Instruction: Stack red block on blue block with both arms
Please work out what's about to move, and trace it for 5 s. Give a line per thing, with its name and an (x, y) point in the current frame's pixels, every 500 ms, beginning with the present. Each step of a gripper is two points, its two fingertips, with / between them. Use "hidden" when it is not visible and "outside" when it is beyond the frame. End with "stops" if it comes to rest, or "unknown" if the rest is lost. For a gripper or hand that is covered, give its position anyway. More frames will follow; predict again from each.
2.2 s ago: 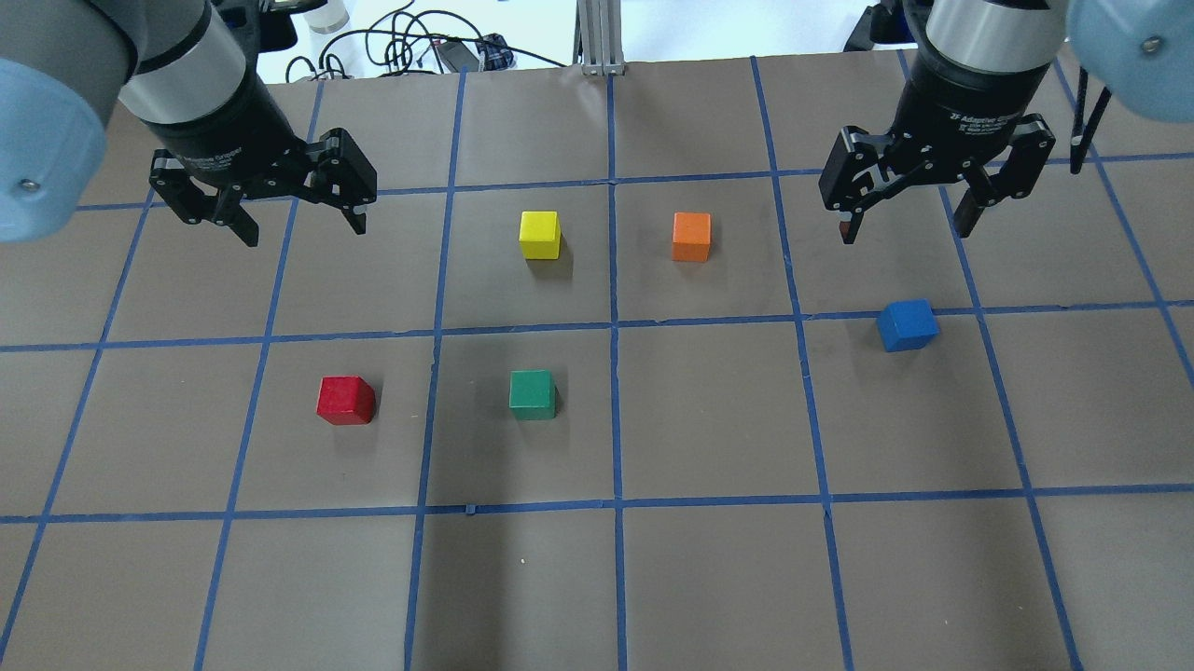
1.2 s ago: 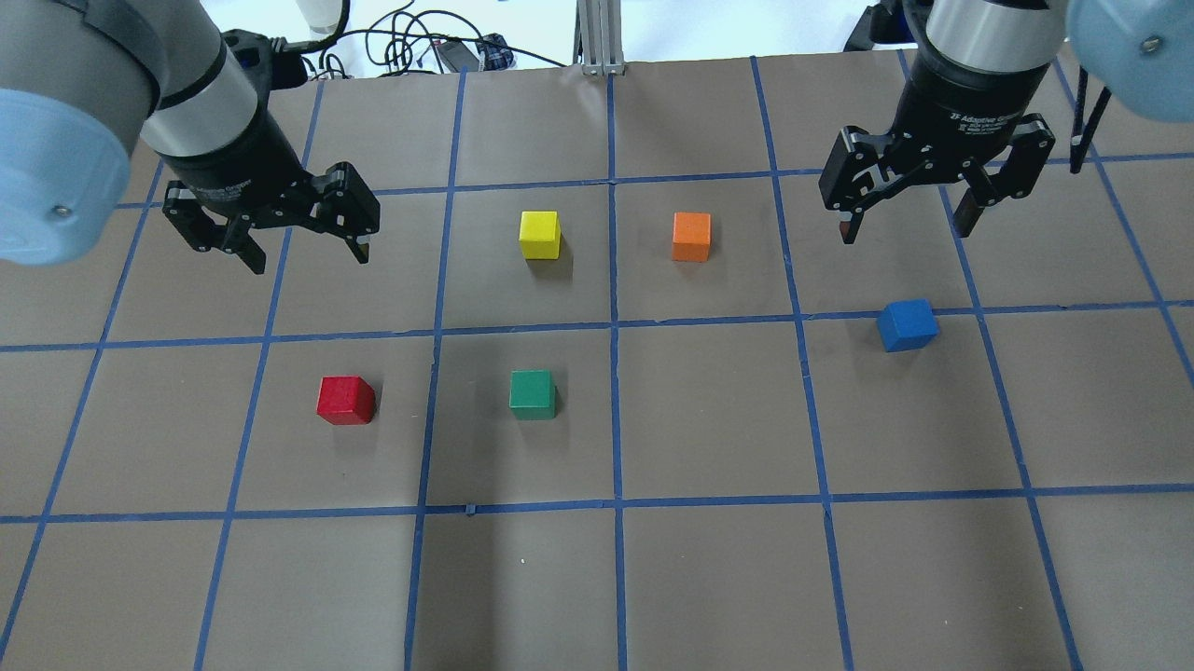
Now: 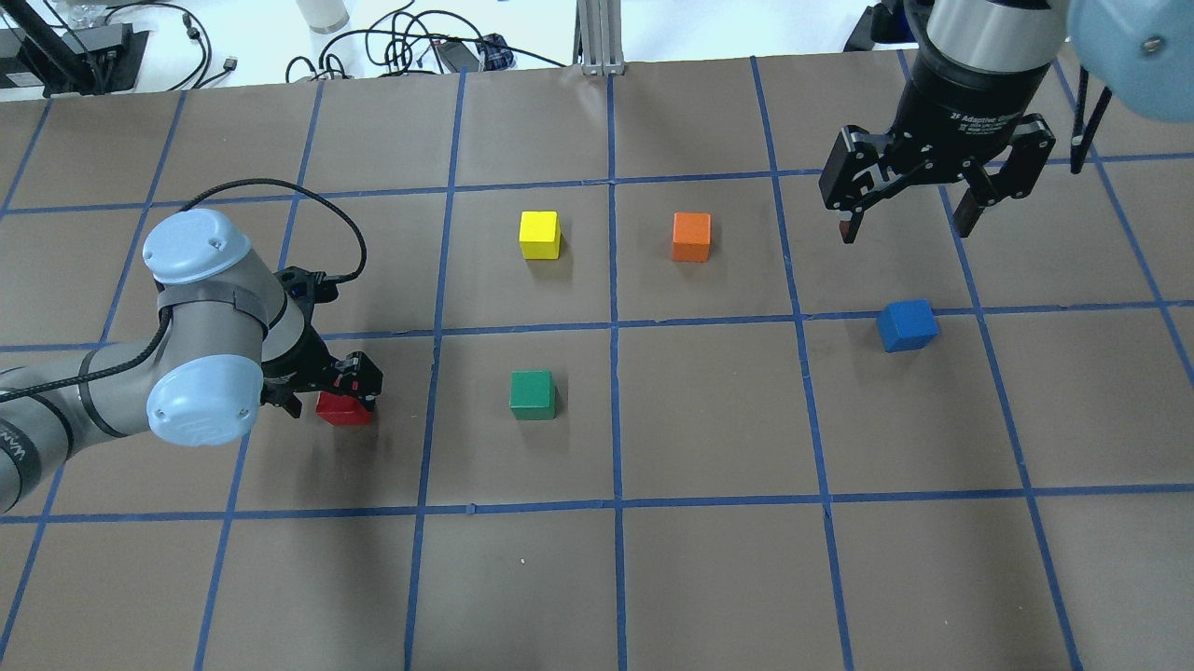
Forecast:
red block: (345, 399) (342, 394) (418, 346) (503, 294) (599, 295) (618, 307) stops
robot's left gripper: (301, 410)/(367, 403) (324, 406)/(363, 401) (363, 357)/(401, 350) (479, 304)/(518, 293) (589, 299)/(626, 287) (585, 311)/(641, 296) (473, 267)/(543, 254) (303, 227)/(390, 221) (247, 226)/(345, 211) (241, 241)/(343, 225) (246, 247)/(348, 231)
robot's right gripper: (850, 236)/(954, 230) (850, 236)/(954, 230) (850, 235)/(954, 230) (853, 235)/(957, 230) (855, 234)/(959, 229) (855, 235)/(958, 230) (854, 235)/(957, 230) (826, 208)/(923, 204) (756, 197)/(843, 187) (665, 220)/(743, 210) (611, 263)/(681, 250)

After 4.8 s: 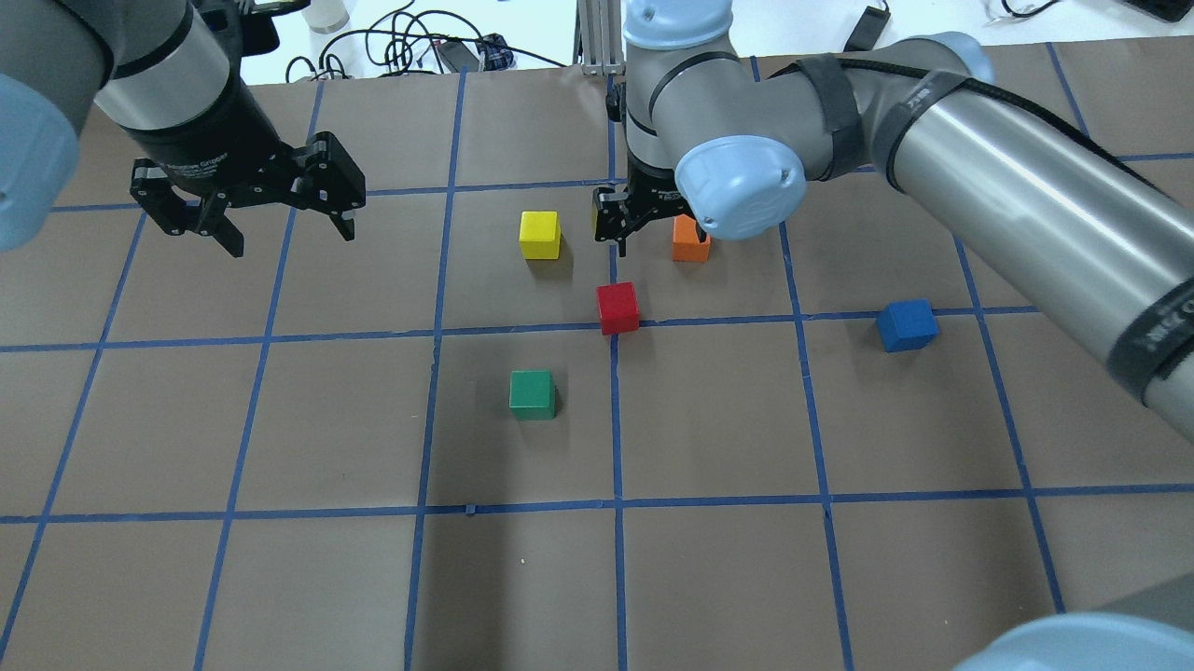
red block: (618, 308) (618, 308) (618, 308) (618, 308) (630, 299) (661, 280) (776, 246) (884, 231) (935, 260) (940, 290) (933, 300)
robot's right gripper: (627, 248)/(700, 235) (588, 282)/(654, 271) (583, 295)/(647, 285) (588, 306)/(647, 296) (601, 310)/(638, 304) (630, 285)/(670, 280) (750, 247)/(796, 243) (868, 225)/(914, 221) (915, 259)/(957, 254) (923, 290)/(963, 284) (912, 295)/(952, 290)

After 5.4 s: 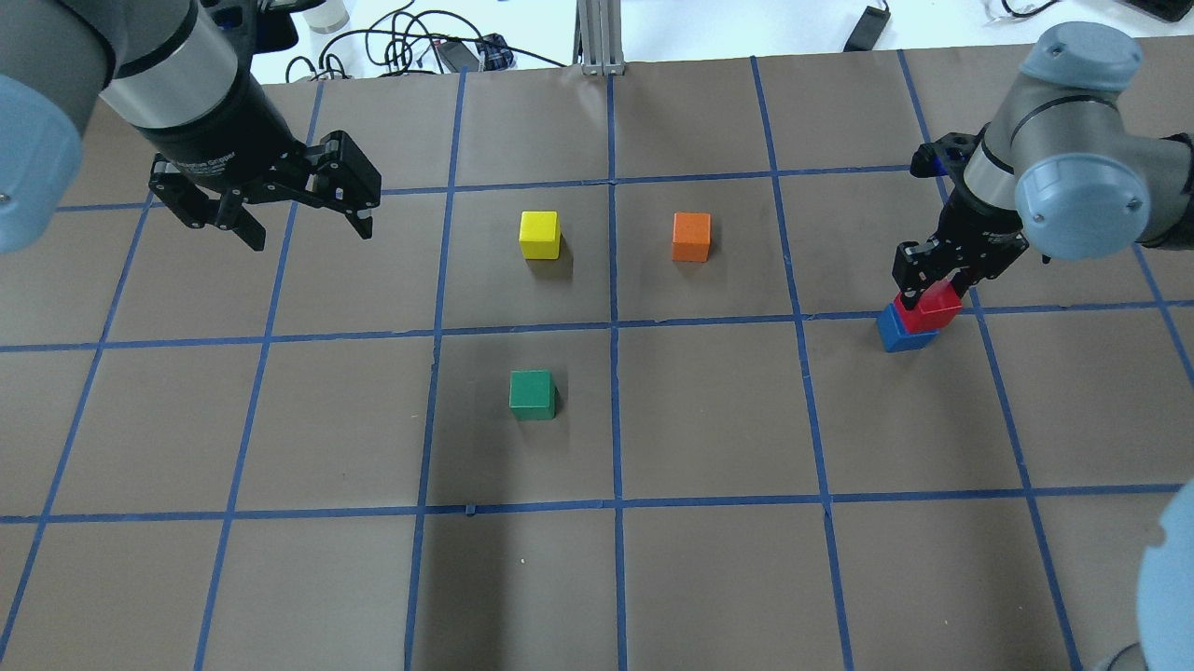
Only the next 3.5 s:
robot's right gripper: (910, 302)/(949, 296) (908, 309)/(947, 303) (900, 306)/(961, 297) (911, 286)/(982, 277) (940, 253)/(1026, 247) (856, 233)/(953, 231) (816, 243)/(914, 238) (813, 248)/(910, 242)

